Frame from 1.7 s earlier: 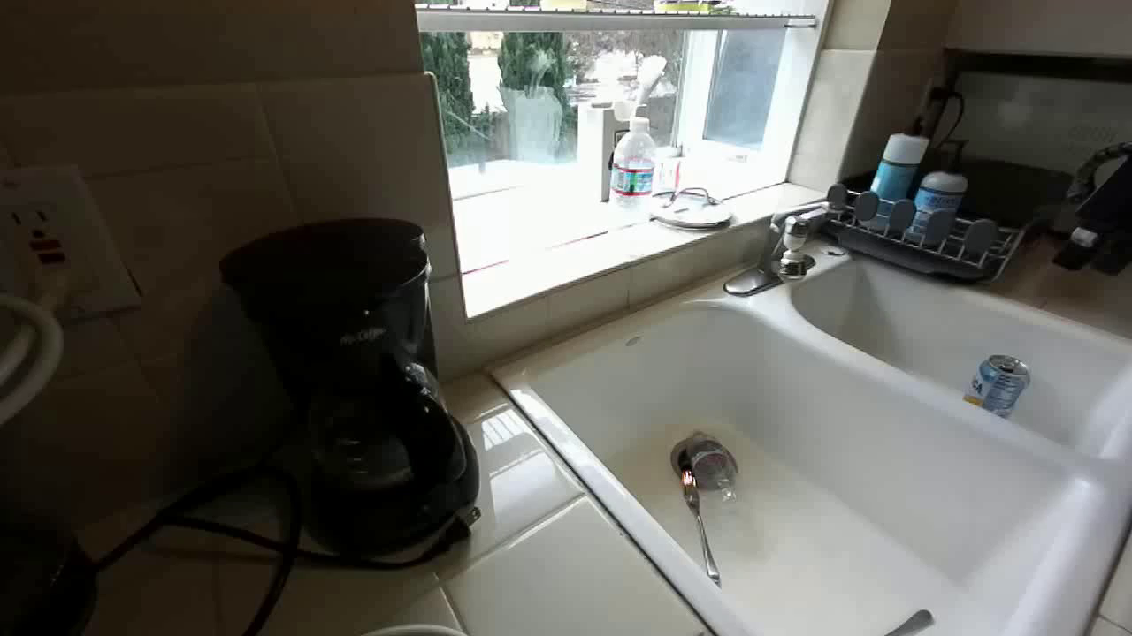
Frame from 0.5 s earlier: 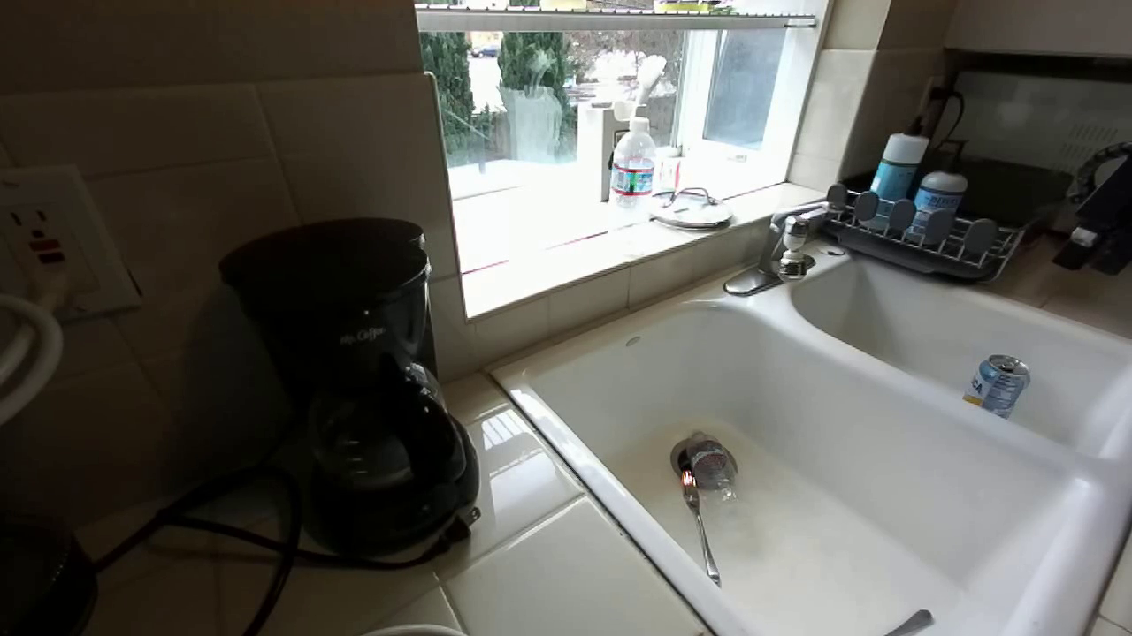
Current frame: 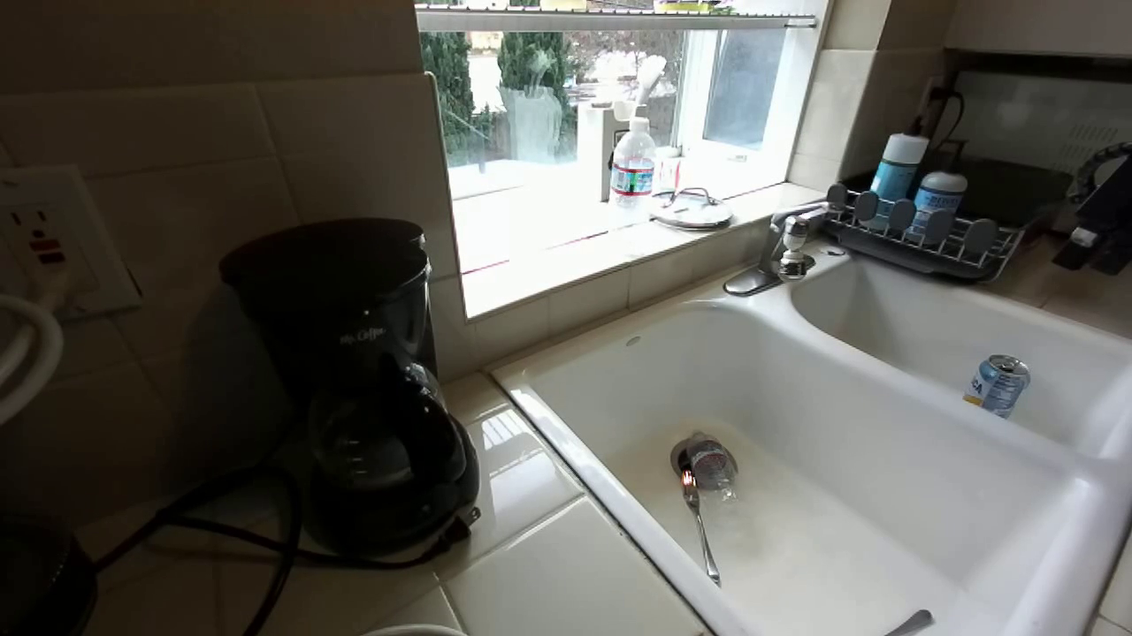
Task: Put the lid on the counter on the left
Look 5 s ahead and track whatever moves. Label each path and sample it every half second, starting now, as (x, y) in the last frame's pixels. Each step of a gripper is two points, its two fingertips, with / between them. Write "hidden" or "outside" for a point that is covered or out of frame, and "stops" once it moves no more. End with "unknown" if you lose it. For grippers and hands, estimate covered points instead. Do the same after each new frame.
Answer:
gripper: (1101, 272)/(1065, 269) (1086, 251)/(1051, 249) (1027, 172)/(996, 168) (938, 79)/(905, 77) (885, 90)/(848, 87) (846, 121)/(816, 121) (772, 142)/(746, 148) (765, 146)/(740, 153) (735, 169)/(716, 178) (699, 173)/(689, 186) (695, 178)/(689, 189)

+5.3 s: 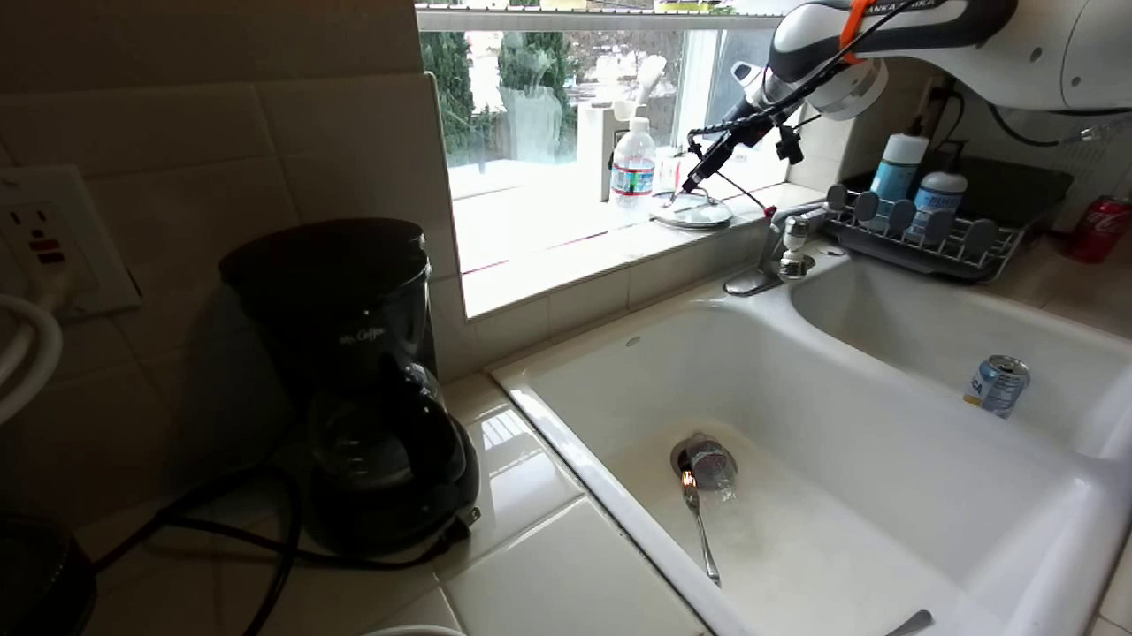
glass pot lid with metal rim: (692, 212) (692, 212) (689, 209) (689, 201) (703, 183) (726, 164) (748, 163) (769, 163) (817, 154) (840, 167) (811, 215)
gripper: (690, 181)/(685, 192) (685, 193)/(682, 204) (682, 195)/(681, 198) (681, 192)/(681, 195) (694, 168)/(693, 170) (724, 151)/(723, 152) (748, 152)/(746, 153) (759, 153)/(757, 154) (815, 132)/(815, 135) (831, 139)/(835, 143) (780, 193)/(790, 198)

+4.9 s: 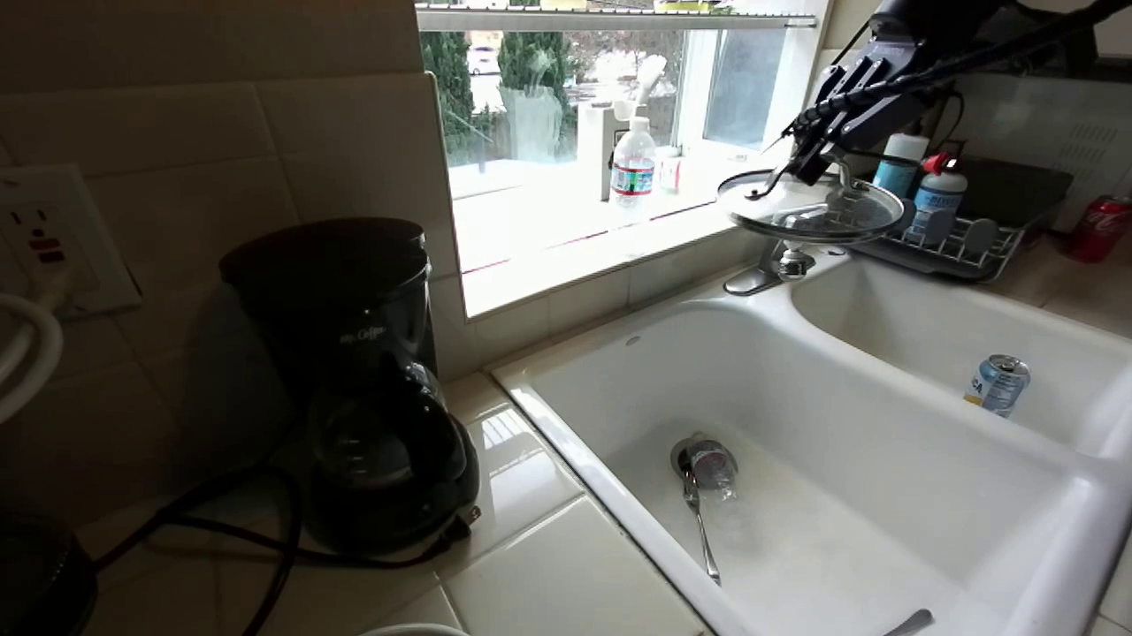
glass pot lid with metal rim: (815, 203) (797, 249) (779, 295) (746, 347) (654, 426) (591, 498) (571, 538) (571, 548) (567, 573) (564, 582) (562, 584)
gripper: (793, 176)/(802, 181) (764, 256)/(779, 264) (759, 282)/(775, 290) (727, 314)/(743, 323) (621, 394)/(639, 405) (562, 464)/(579, 475) (554, 507)/(572, 517) (557, 510)/(575, 520) (555, 544)/(574, 554) (553, 555)/(572, 564) (547, 551)/(565, 560)

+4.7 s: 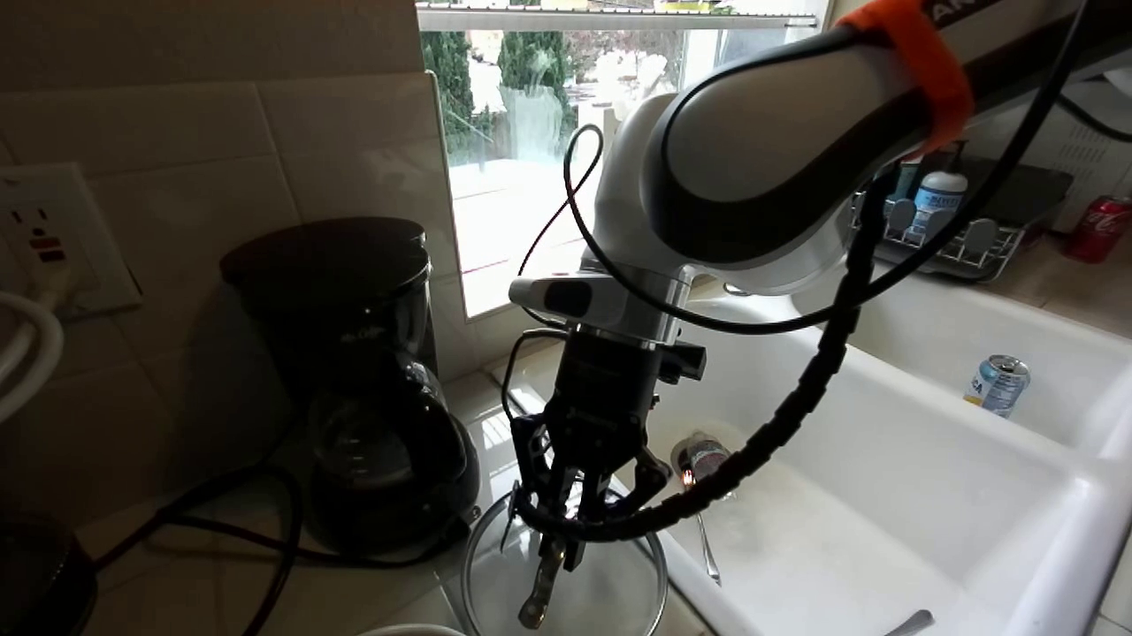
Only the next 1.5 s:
gripper: (551, 553)/(570, 562) (545, 550)/(563, 560) (541, 566)/(567, 579) (519, 521)/(601, 561)

